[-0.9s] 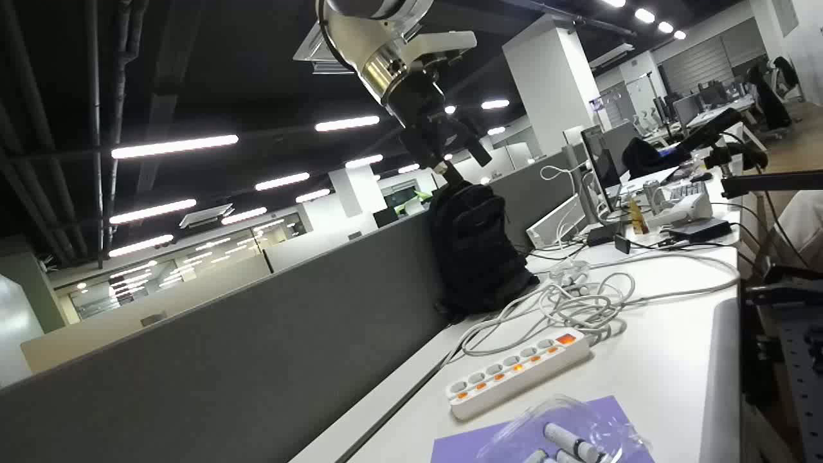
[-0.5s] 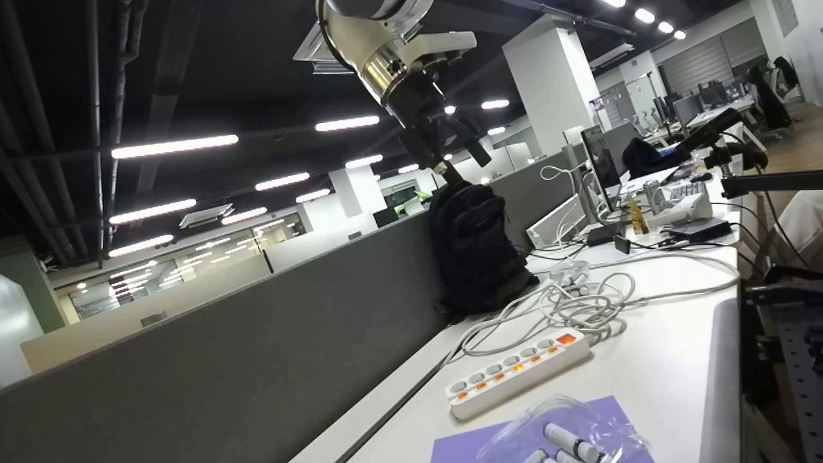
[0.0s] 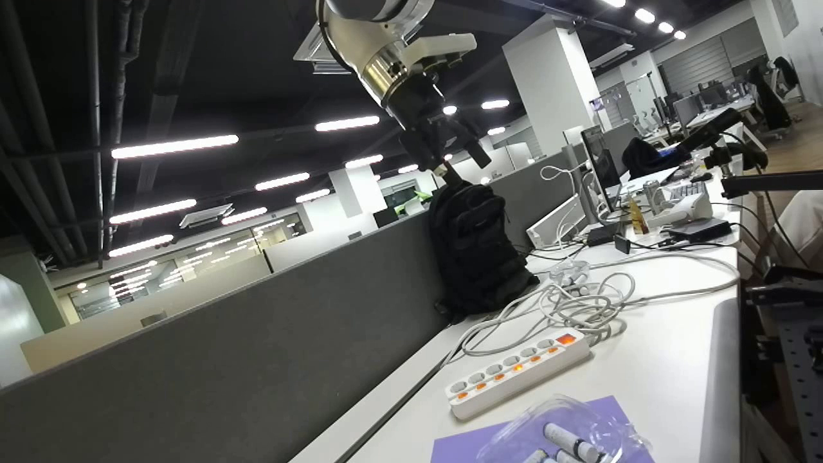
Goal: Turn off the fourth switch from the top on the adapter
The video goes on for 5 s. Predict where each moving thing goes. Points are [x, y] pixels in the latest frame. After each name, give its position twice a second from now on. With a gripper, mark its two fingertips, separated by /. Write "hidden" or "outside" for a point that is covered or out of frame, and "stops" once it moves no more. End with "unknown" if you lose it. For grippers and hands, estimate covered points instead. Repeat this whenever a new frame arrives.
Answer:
black robot gripper: [442, 174]/[485, 165] [455, 221]/[498, 203] [464, 278]/[506, 261] [478, 299]/[509, 284] [493, 305]/[516, 292] [513, 315]/[526, 304] [530, 327]/[534, 324] [517, 338]/[521, 336] [513, 344]/[517, 341] [515, 359]/[519, 356] [523, 361]/[527, 359]

